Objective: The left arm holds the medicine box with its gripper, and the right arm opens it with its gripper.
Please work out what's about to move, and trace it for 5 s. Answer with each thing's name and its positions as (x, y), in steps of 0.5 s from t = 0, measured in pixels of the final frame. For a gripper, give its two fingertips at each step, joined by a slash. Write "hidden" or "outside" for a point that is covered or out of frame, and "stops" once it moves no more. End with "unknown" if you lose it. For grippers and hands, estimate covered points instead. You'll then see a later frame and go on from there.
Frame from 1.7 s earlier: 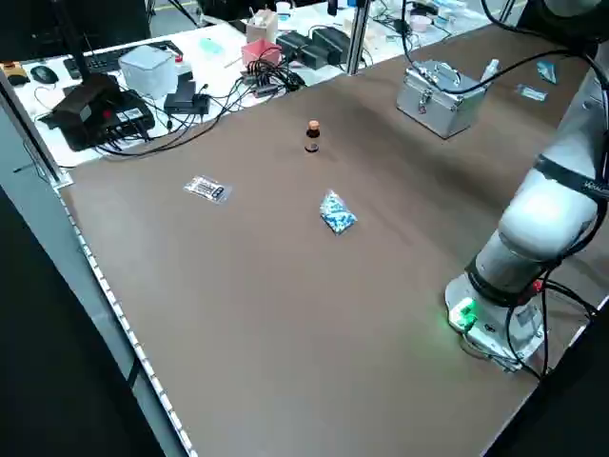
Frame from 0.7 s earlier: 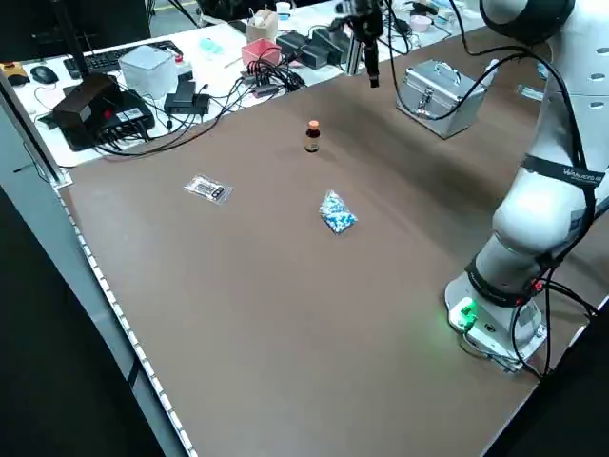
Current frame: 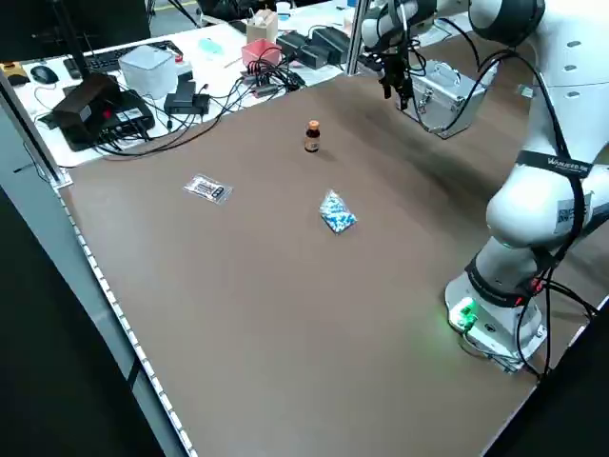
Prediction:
left gripper: (387, 98)/(403, 109) (396, 99)/(414, 109) (404, 99)/(424, 109) (412, 100)/(434, 109) (418, 102)/(440, 109) (419, 103)/(436, 109) (420, 104)/(430, 108) stops

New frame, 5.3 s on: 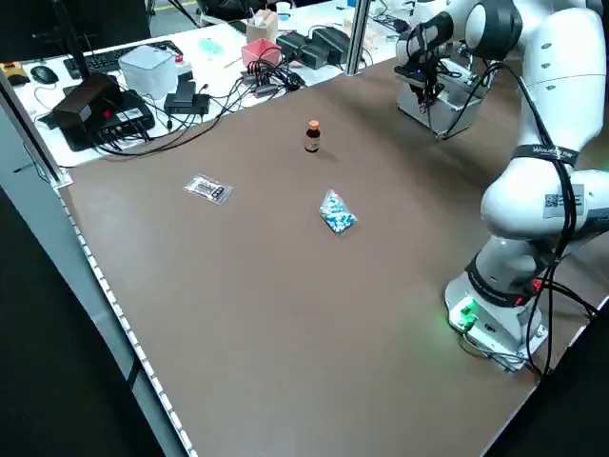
silver metal medicine box: (443, 94) (445, 91) (446, 87) (447, 86) (448, 85) stops
left gripper: (420, 104)/(428, 108) (420, 104)/(428, 108) (420, 104)/(428, 108) (419, 103)/(430, 108) (418, 103)/(432, 108) (416, 98)/(436, 106) (409, 87)/(429, 96) (390, 74)/(404, 83) (365, 62)/(378, 67) (342, 52)/(361, 46) (332, 32)/(344, 28)

